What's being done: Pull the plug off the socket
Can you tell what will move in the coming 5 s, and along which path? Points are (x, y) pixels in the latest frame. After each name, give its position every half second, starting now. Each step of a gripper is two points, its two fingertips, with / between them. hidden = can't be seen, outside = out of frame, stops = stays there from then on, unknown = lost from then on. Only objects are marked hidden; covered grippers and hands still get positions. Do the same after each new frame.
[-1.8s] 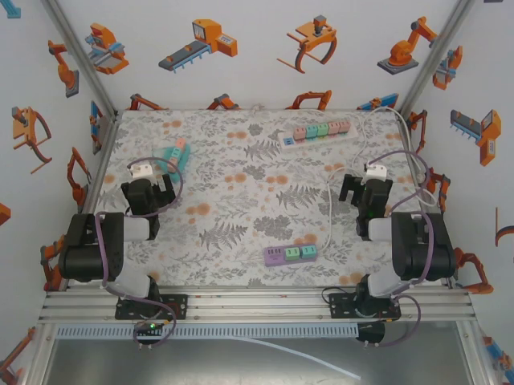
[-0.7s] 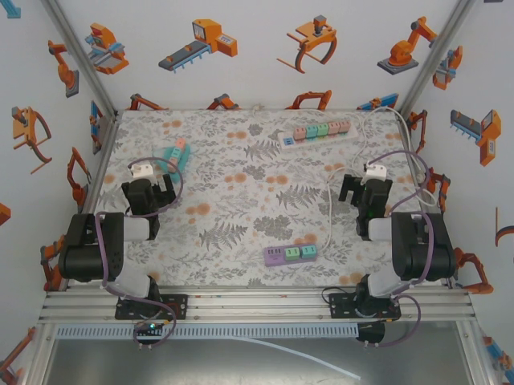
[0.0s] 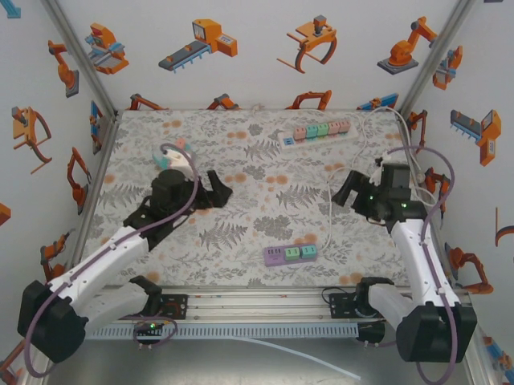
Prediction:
purple power strip: (290, 254) (290, 254) (288, 257) (281, 255) (249, 247) (243, 245) (243, 245) (241, 244) (239, 243) (241, 242) (243, 242)
teal plug: (308, 252) (308, 252) (307, 256) (298, 250) (265, 240) (259, 238) (259, 238) (256, 239) (253, 239) (255, 239) (253, 234)
green plug: (292, 253) (292, 253) (290, 257) (282, 253) (249, 245) (243, 243) (243, 243) (239, 241) (236, 240) (238, 240) (241, 239)
robot's left gripper: (203, 178)/(226, 178) (250, 246)/(265, 249) (255, 249)/(267, 251) (255, 244)/(264, 244) (211, 232)/(223, 230) (195, 228)/(211, 225) (202, 230)/(216, 224) (205, 237)/(220, 230) (203, 235)/(217, 229) (211, 233)/(224, 229) (215, 231)/(228, 227)
robot's right gripper: (341, 186)/(362, 197) (322, 232)/(334, 240) (317, 236)/(326, 244) (311, 234)/(318, 242) (282, 225)/(291, 233) (277, 195)/(296, 190) (252, 239)/(255, 218) (245, 239)/(245, 230) stops

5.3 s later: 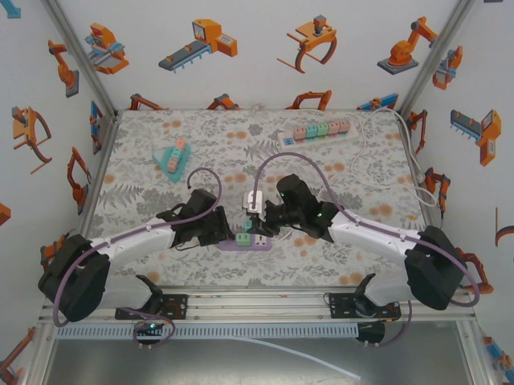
teal plug: (251, 226) (286, 205) (307, 235) (306, 241) stops
robot's left gripper: (218, 230)/(230, 226) (211, 234)/(226, 229) (235, 228)/(248, 234) (241, 229)/(254, 241) (235, 222)/(249, 235) (217, 216)/(237, 224) (181, 222)/(205, 216) (189, 231)/(210, 224) (209, 233)/(221, 228) stops
robot's right gripper: (241, 226)/(242, 216) (286, 192)/(294, 190) (312, 222)/(318, 226) (308, 224)/(317, 230) (313, 220)/(326, 226) (274, 207)/(288, 198) (228, 240)/(235, 222) (228, 243)/(230, 234) stops

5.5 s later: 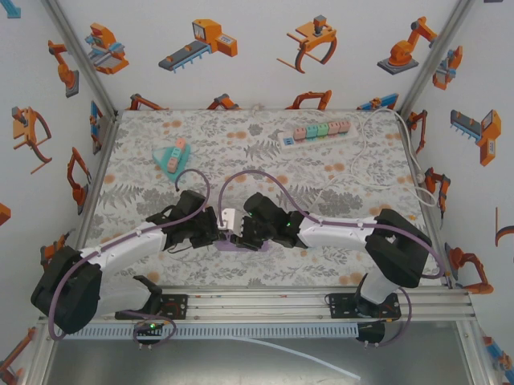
green plug: hidden (242, 237) (239, 222) (268, 195) (315, 211) (318, 218) (319, 220) stops
robot's left gripper: (209, 231)/(220, 226) (217, 232)/(230, 229) (217, 230)/(229, 227) (214, 228)/(229, 226) (227, 221)/(241, 226) (226, 218)/(241, 226) (214, 214)/(233, 217) (210, 170)/(235, 162) (252, 131)/(273, 121) (266, 130)/(279, 122) (271, 137)/(279, 131)
robot's right gripper: (228, 240)/(229, 231) (229, 239)/(230, 230) (224, 221)/(227, 212) (265, 178)/(272, 175) (323, 194)/(327, 199) (326, 209)/(330, 214) (330, 204)/(337, 216) (355, 164)/(365, 181) (371, 124)/(376, 136) (364, 119)/(367, 127) (359, 121)/(363, 127)

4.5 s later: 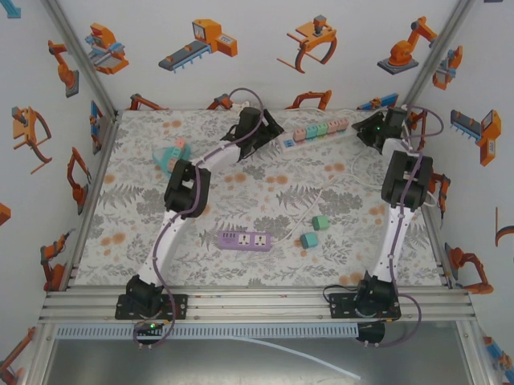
white power strip: (317, 136) (313, 138) (290, 155) (271, 176) (260, 192) (250, 208) (247, 211) stops
pink plug: (342, 124) (338, 126) (317, 146) (298, 168) (288, 184) (278, 200) (276, 204) stops
pink plug: (333, 127) (328, 128) (305, 148) (286, 169) (276, 185) (265, 201) (263, 205) stops
robot's left gripper: (266, 130)/(279, 122) (271, 137)/(279, 131) (248, 150)/(255, 144) (211, 172)/(219, 165) (196, 192)/(206, 184) (190, 194)/(208, 183) (184, 205)/(206, 198) (187, 206)/(206, 199) (193, 211)/(206, 205) stops
robot's right gripper: (364, 119)/(367, 127) (358, 121)/(362, 127) (339, 141)/(344, 147) (302, 176)/(309, 180) (287, 197)/(296, 200) (290, 181)/(304, 179) (270, 208)/(273, 193) (264, 206)/(264, 194) stops

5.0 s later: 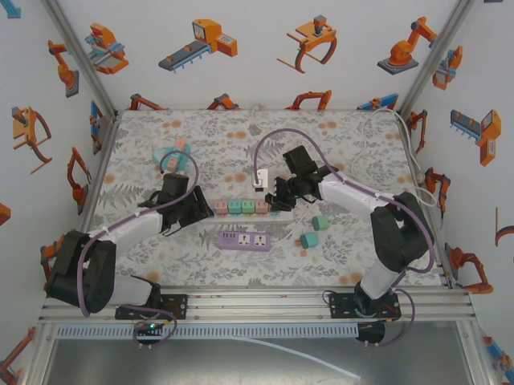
pink plug: (274, 202) (297, 202) (320, 202) (333, 203) (331, 207) (329, 210) (329, 210) hidden hidden hidden hidden
robot's left gripper: (195, 208)/(207, 203) (190, 211)/(204, 206) (217, 197)/(230, 201) (236, 200)/(251, 217) (227, 192)/(246, 207) (213, 189)/(236, 200) (175, 190)/(202, 186) (176, 197)/(200, 188) (193, 202)/(205, 197) stops
robot's right gripper: (262, 205)/(263, 196) (269, 184)/(273, 177) (325, 174)/(331, 175) (335, 188)/(340, 193) (329, 192)/(335, 198) (332, 191)/(343, 199) (301, 187)/(316, 181) (261, 212)/(264, 194) (251, 210)/(252, 199) stops

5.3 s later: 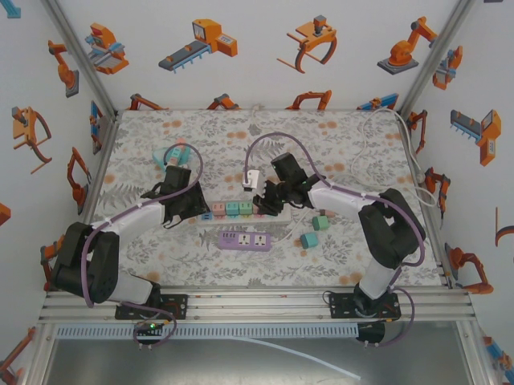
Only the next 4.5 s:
pink plug: (259, 207) (259, 206) (260, 206) (261, 204) (262, 196) (268, 207) (278, 232) (284, 253) stops
robot's left gripper: (195, 202)/(205, 199) (195, 201)/(205, 198) (197, 201)/(207, 198) (199, 201)/(210, 198) (197, 206)/(208, 203) (198, 195)/(212, 194) (227, 212)/(238, 223) (224, 214)/(241, 231) (220, 212)/(239, 228) (213, 206)/(235, 221)
robot's right gripper: (250, 206)/(251, 198) (250, 203)/(252, 195) (251, 203)/(253, 195) (251, 203)/(254, 195) (251, 190)/(254, 181) (275, 175)/(282, 171) (294, 225)/(300, 227) (289, 237)/(295, 240) (285, 236)/(296, 242) (293, 233)/(307, 238)

